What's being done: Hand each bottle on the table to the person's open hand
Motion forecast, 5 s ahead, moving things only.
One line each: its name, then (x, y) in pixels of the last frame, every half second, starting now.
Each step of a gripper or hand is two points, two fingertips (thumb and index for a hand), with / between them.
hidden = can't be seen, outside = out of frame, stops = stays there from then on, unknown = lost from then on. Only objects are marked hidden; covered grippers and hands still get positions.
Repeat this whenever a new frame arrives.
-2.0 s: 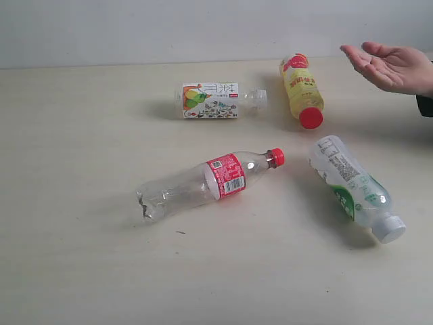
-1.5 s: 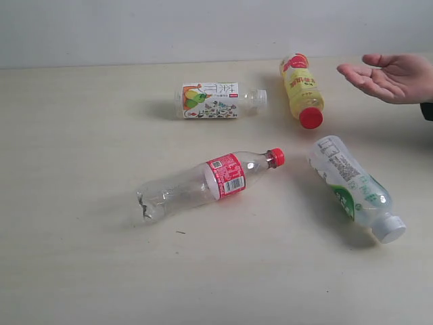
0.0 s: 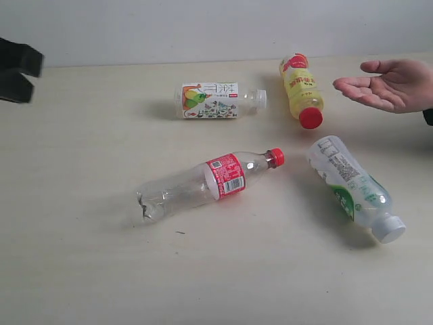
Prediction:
clear cola bottle with red label: (208, 184) (208, 184) (208, 184) (208, 184) (208, 184) (252, 149) (350, 80) (390, 64) (386, 73) (379, 80) (372, 86)
person's hand: (361, 66)/(336, 82) (365, 67)/(340, 82) (363, 69)/(340, 84) (364, 68)/(340, 83) (364, 67)/(340, 83) (365, 67)/(341, 83) (365, 68)/(341, 85) (363, 68)/(338, 84) (365, 68)/(342, 85) (365, 70)/(339, 88) (364, 72)/(336, 91)
robot's left gripper: (26, 93)/(26, 93) (149, 141)/(149, 141) (168, 155)/(198, 185) (184, 162)/(206, 196) (190, 178)/(209, 211) (195, 180)/(211, 206) (326, 86)/(376, 98) (379, 75)/(421, 49) (377, 87)/(411, 59) (368, 88)/(401, 63) (361, 99)/(393, 76)

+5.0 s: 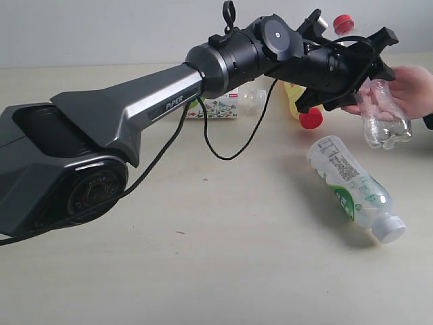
clear cola bottle with red label: (372, 86) (372, 82) (372, 78) (372, 77) (370, 79) (373, 82) (378, 84) (386, 85) (401, 86) hidden hidden
person's hand: (364, 72)/(336, 91) (363, 73)/(334, 91) (362, 74)/(333, 91) (361, 74)/(332, 91) (359, 73)/(330, 90) (359, 72)/(327, 89) (361, 70)/(326, 88) (357, 70)/(330, 87) (368, 66)/(345, 81) outside outside
robot's left gripper: (361, 99)/(393, 76) (364, 98)/(395, 73) (363, 92)/(393, 65) (361, 91)/(394, 61) (361, 91)/(394, 61) (354, 92)/(395, 58) (353, 91)/(396, 54) (354, 77)/(401, 38) (358, 50)/(361, 48) (325, 47)/(326, 47) (290, 99)/(290, 99)

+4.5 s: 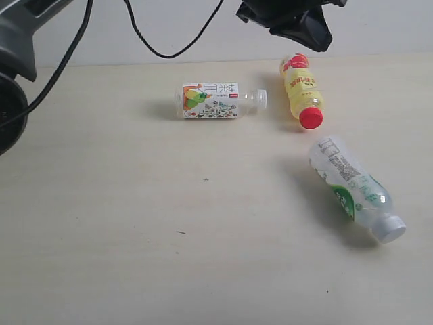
white-capped bottle with green label: (354, 188) (354, 188) (354, 188) (354, 188) (354, 188) (354, 188) (354, 188) (354, 188) (359, 188) (369, 192) (381, 139)
person's hand: outside outside outside (364, 49)/(346, 44) (360, 52)/(345, 46) (357, 55)/(342, 50) (357, 59)/(339, 57) (355, 62)/(336, 64) (352, 66)/(333, 66) stops
robot's left gripper: (325, 47)/(326, 47) (290, 99)/(290, 99) (181, 111)/(181, 111) (37, 167)/(37, 167) (7, 196)/(7, 196) stops
robot's right gripper: outside outside outside outside outside outside (365, 105)/(381, 100) (332, 177)/(379, 157) (328, 192)/(365, 176) (341, 195)/(375, 183) (359, 107)/(402, 95)

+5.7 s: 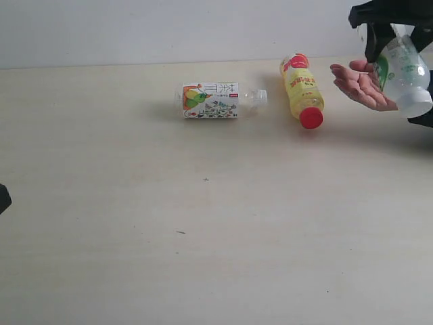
white-capped bottle with green label: (397, 65) (384, 78) (377, 84) (375, 83) (375, 80) (376, 78) (378, 77) (387, 75) hidden hidden hidden
person's hand: (350, 64)/(332, 66) (353, 63)/(333, 64) (354, 63)/(335, 64) (354, 63)/(334, 65) (353, 63)/(329, 69) (354, 62)/(326, 73) (357, 61)/(328, 72) (367, 59)/(338, 69) outside outside outside
robot's right gripper: (369, 60)/(409, 53) (355, 85)/(392, 80) (353, 81)/(389, 75) (348, 80)/(389, 74) (341, 79)/(394, 70) (344, 45)/(399, 35) outside outside outside outside outside

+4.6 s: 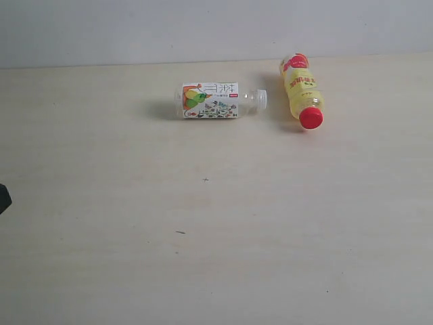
yellow bottle with red cap: (302, 89) (302, 89) (302, 89) (302, 89) (302, 89) (303, 90) (304, 85) (310, 63) (319, 32) (329, 1) (384, 8)
person's hand: outside outside (342, 100)/(317, 104) (344, 97)/(320, 101) (348, 92)/(326, 95) (351, 91)/(330, 94) (351, 93)/(331, 97) (351, 95)/(330, 100) (349, 96)/(328, 101) stops
robot's right gripper: outside outside outside (316, 35)/(338, 36) (285, 80)/(326, 73) (284, 96)/(323, 90) (289, 93)/(318, 89) (291, 83)/(320, 80) (297, 33)/(329, 31) outside outside

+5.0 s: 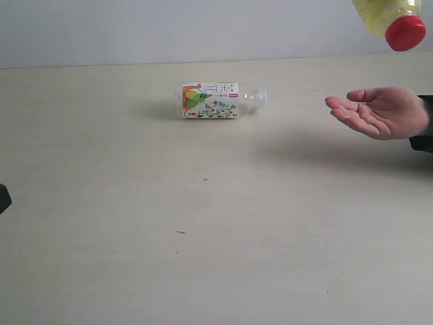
yellow bottle with red cap: (384, 8) (402, 68) (385, 92) (378, 102) (377, 103) (376, 103) (382, 100) (390, 97) hidden hidden hidden
person's hand: (347, 95)/(326, 100) (349, 93)/(328, 97) (350, 92)/(330, 96) (351, 92)/(333, 95) (352, 91)/(335, 94) (354, 90)/(337, 94) (360, 87)/(343, 91) (367, 82)/(352, 85) outside outside outside
robot's right gripper: outside (379, 71)/(425, 62) (361, 94)/(402, 87) (353, 107)/(393, 100) (344, 105)/(399, 96) (350, 87)/(407, 77) (363, 44)/(427, 35) (358, 15)/(424, 10) (349, 14)/(413, 8) outside (280, 2)/outside

